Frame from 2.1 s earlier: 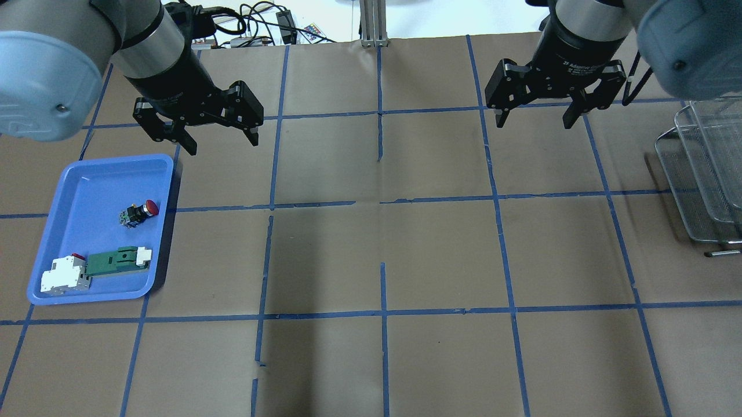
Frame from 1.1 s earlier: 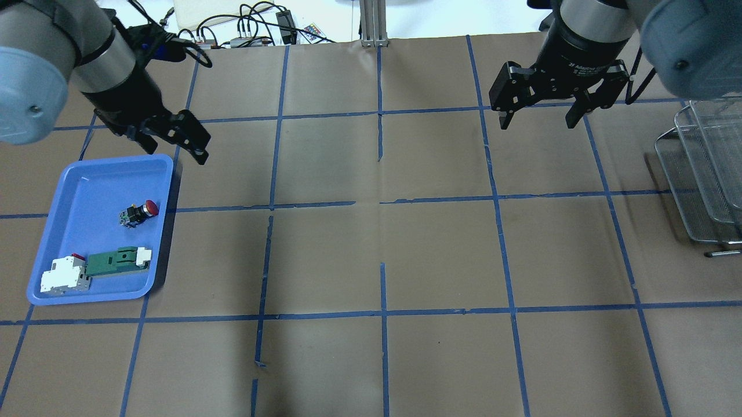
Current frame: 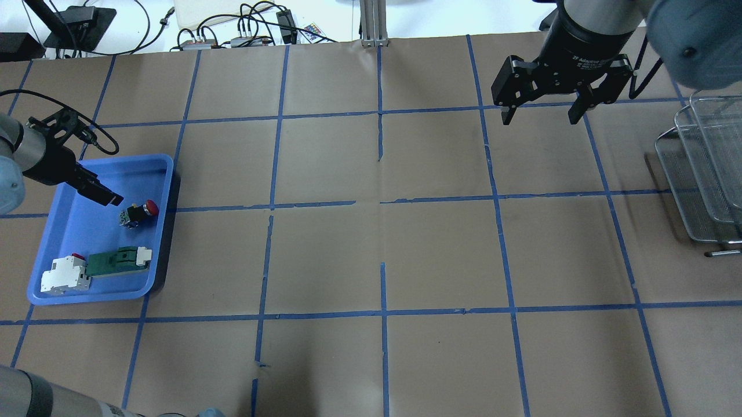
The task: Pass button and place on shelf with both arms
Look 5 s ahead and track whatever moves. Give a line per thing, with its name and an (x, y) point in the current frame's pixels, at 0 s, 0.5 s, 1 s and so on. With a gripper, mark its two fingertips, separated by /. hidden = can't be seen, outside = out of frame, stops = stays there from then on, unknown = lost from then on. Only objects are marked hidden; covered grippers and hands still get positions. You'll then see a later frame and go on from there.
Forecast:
red-capped push button: (138, 213) (138, 213) (138, 213) (138, 214) (139, 215) (138, 203) (143, 179) (208, 141) (297, 122) (366, 107) (417, 96)
robot's left gripper: (99, 169)/(123, 190) (103, 184)/(121, 208) (115, 187)/(125, 216) (127, 202)/(134, 233) (132, 208)/(137, 226) (128, 201)/(131, 213) (129, 173)/(131, 185) (192, 137)/(192, 152) (281, 121)/(280, 138) (356, 105)/(356, 123) (402, 100)/(402, 119)
robot's right gripper: (508, 119)/(570, 119) (507, 117)/(569, 117) (507, 117)/(569, 117) (506, 118)/(569, 118) (506, 118)/(568, 119) (505, 117)/(567, 118) (505, 116)/(567, 116) (513, 113)/(576, 113) (501, 113)/(557, 107) (505, 123)/(544, 93) (510, 122)/(528, 73)

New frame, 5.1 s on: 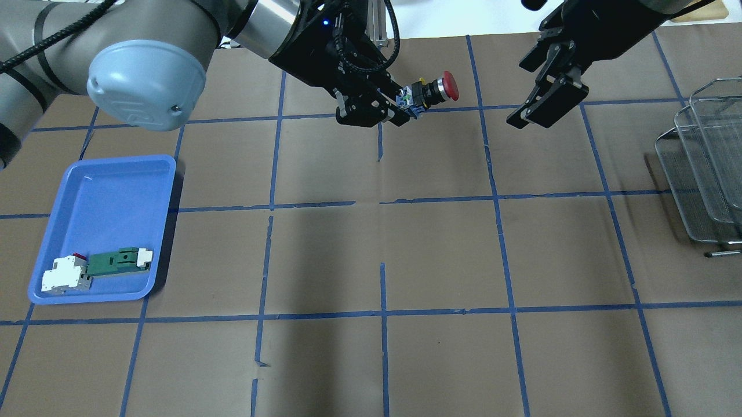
red-capped push button: (428, 94) (433, 94) (435, 94) (442, 91) (445, 92) (446, 93) (444, 95) (444, 94) (448, 95) (487, 97) (635, 99)
robot's left gripper: (406, 99)/(405, 118) (410, 100)/(410, 120) (413, 100)/(412, 121) (417, 97)/(416, 118) (422, 99)/(421, 121) (422, 100)/(422, 123) (422, 103)/(421, 126) (421, 106)/(420, 128) (394, 83)/(400, 128) (305, 88)/(331, 131) (202, 108)/(244, 141)
robot's right gripper: (510, 122)/(524, 69) (492, 117)/(495, 56) (484, 124)/(480, 61) (470, 123)/(468, 61) (458, 120)/(459, 60) (453, 122)/(455, 64) (448, 114)/(450, 76) (447, 108)/(449, 81) (448, 109)/(450, 82) (507, 114)/(509, 91) (653, 101)/(656, 81)

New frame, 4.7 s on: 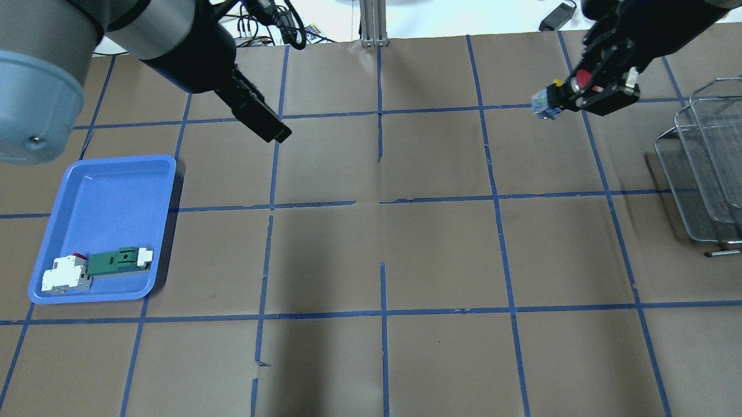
red-capped push button: (561, 95) (680, 102) (740, 123) hidden hidden hidden hidden hidden hidden hidden hidden
robot's left gripper: (261, 92)/(293, 133) (182, 117)/(231, 141) (164, 137)/(221, 146) (154, 142)/(214, 148) (139, 149)/(202, 151) (135, 154)/(197, 155) (136, 157)/(199, 156) (139, 158)/(202, 151) stops
robot's right gripper: (562, 108)/(564, 87) (700, 102)/(703, 84) outside outside outside outside (621, 109)/(667, 71) (521, 105)/(584, 86) (514, 128)/(579, 123) (522, 130)/(587, 127) (524, 127)/(589, 122)

